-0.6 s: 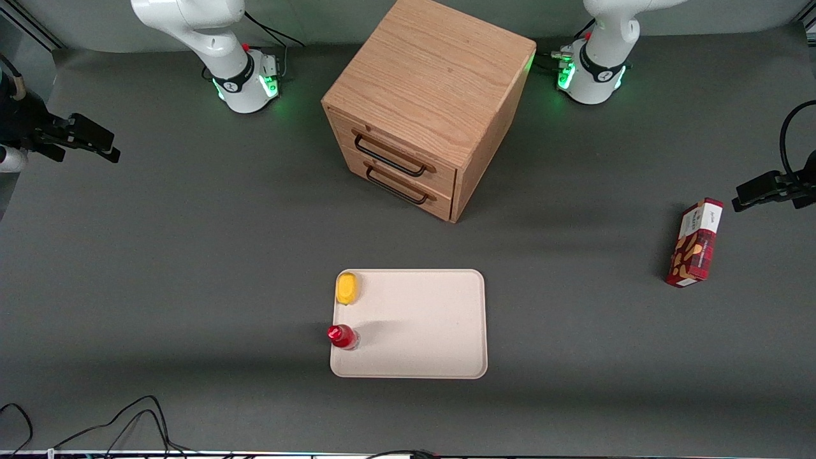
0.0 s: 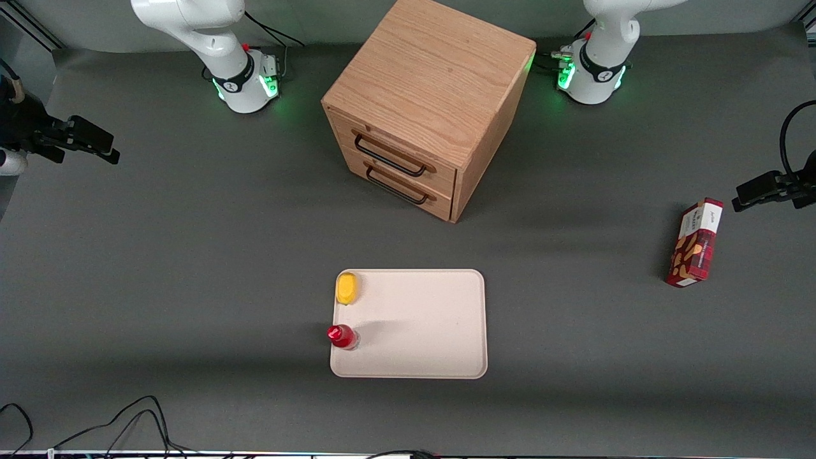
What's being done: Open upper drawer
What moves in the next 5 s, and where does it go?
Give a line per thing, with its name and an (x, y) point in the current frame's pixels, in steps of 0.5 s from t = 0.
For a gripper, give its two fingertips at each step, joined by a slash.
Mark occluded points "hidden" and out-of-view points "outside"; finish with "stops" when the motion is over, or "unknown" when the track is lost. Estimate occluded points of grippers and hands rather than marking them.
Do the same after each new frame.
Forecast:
wooden upper drawer with black handle: (421, 112) (421, 112) (421, 112) (421, 112) (421, 112) (421, 112) (420, 113) (416, 120) (402, 141) (388, 162) (379, 176)
gripper: (66, 159)/(116, 160) (134, 163)/(177, 150) (274, 164)/(301, 128) (339, 191)/(357, 157) (360, 185)/(377, 151) (369, 186)/(387, 153) (374, 186)/(392, 154) (368, 199)/(387, 167) (353, 227)/(373, 197) (334, 246)/(355, 217) (330, 262)/(350, 234)

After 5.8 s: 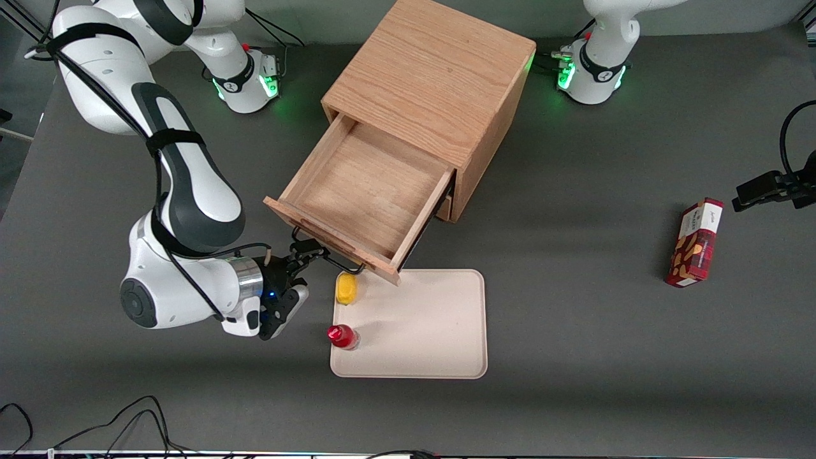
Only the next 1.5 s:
gripper: (306, 281)/(327, 253) (280, 294)/(305, 260) (130, 210)/(178, 174) (99, 127)/(152, 117)

